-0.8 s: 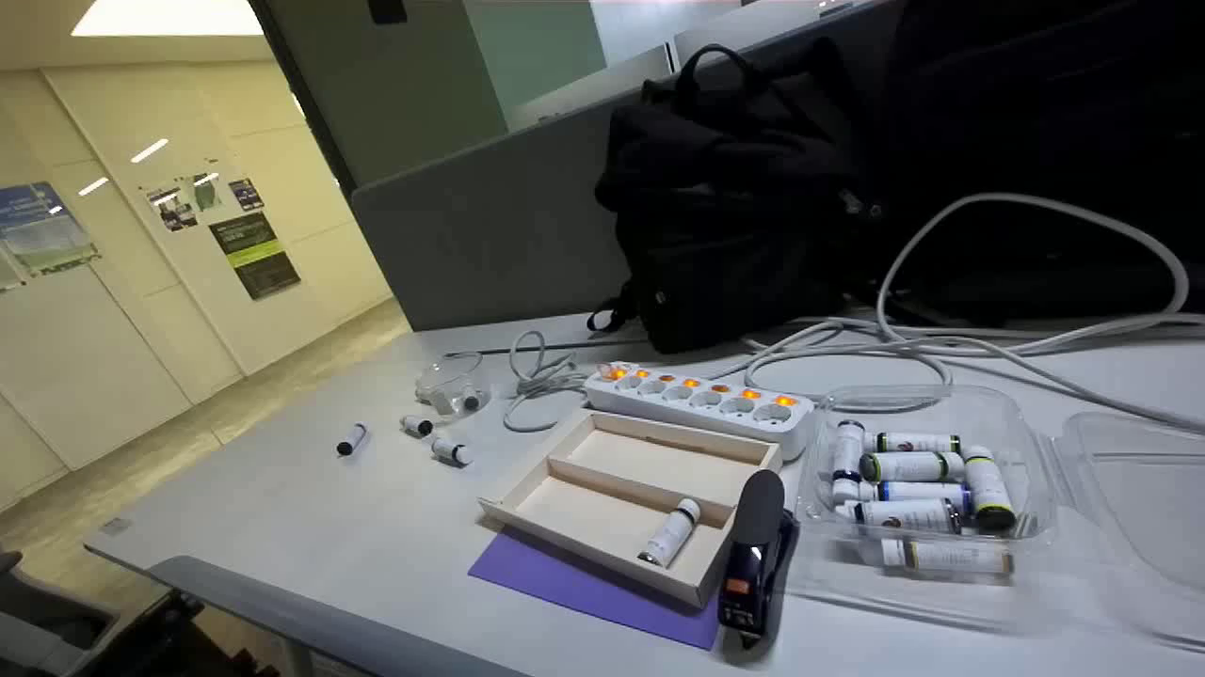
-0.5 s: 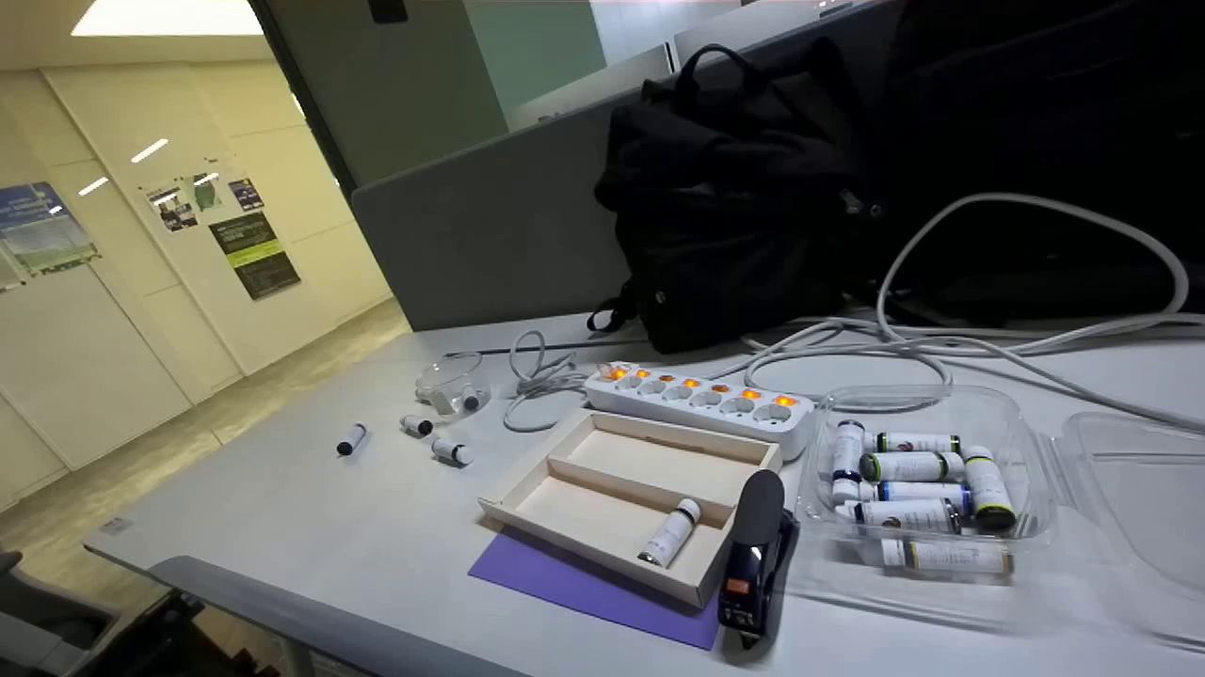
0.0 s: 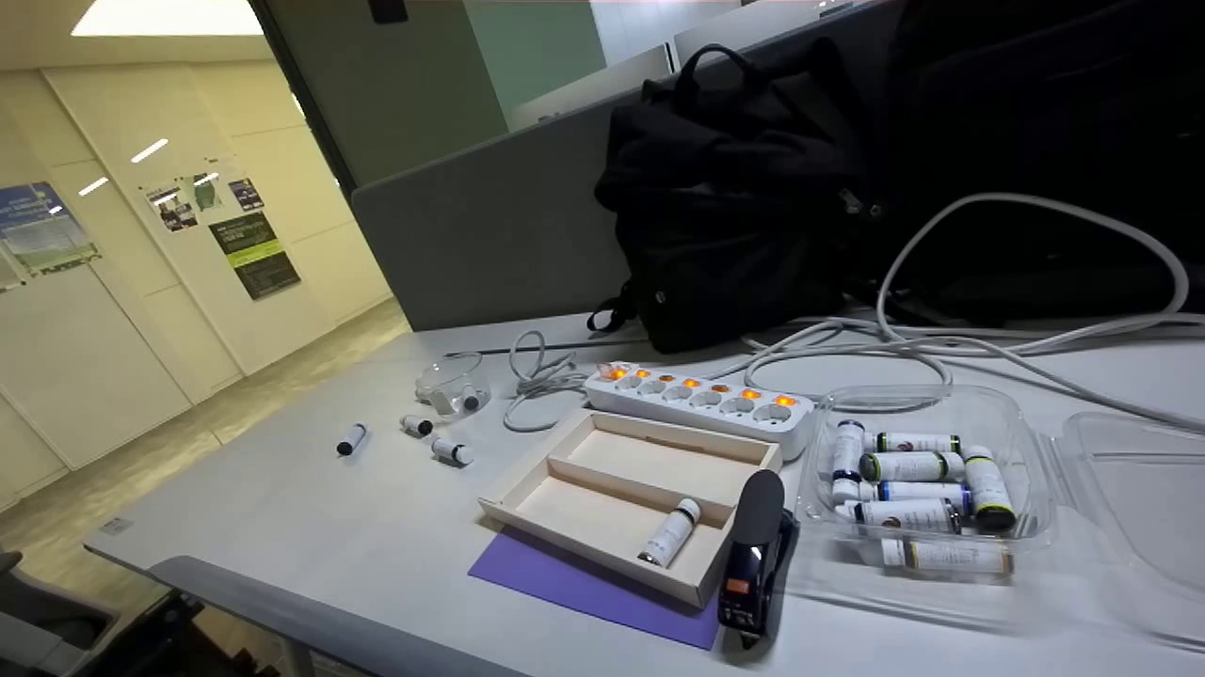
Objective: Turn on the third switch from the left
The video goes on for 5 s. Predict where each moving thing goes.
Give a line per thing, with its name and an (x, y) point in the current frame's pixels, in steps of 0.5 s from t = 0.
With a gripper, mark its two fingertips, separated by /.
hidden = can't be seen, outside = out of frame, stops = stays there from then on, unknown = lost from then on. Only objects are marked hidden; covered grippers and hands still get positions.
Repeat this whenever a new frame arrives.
gripper: outside/(397, 17) (503, 36)/(425, 50) (567, 172)/(512, 180) (598, 237)/(581, 242) (641, 239)/(640, 239) (640, 239)/(639, 239) (659, 228)/(658, 229) (697, 254)/(697, 254) (702, 303)/(701, 302) (703, 341)/(702, 341) (685, 369)/(685, 369)

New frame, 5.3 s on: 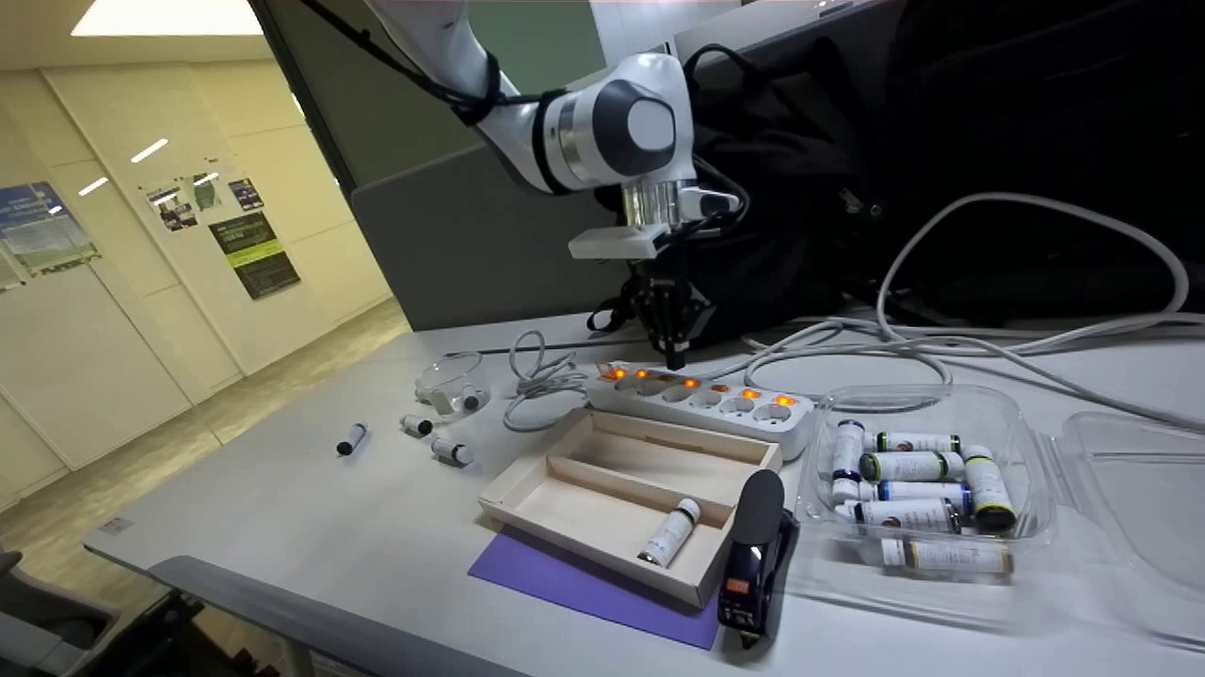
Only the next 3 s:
gripper: (679, 369)/(679, 369) (677, 375)/(677, 375) (677, 376)/(677, 376) (678, 377)/(678, 377) (679, 376)/(679, 376) (662, 326)/(657, 327) (645, 284)/(614, 288)

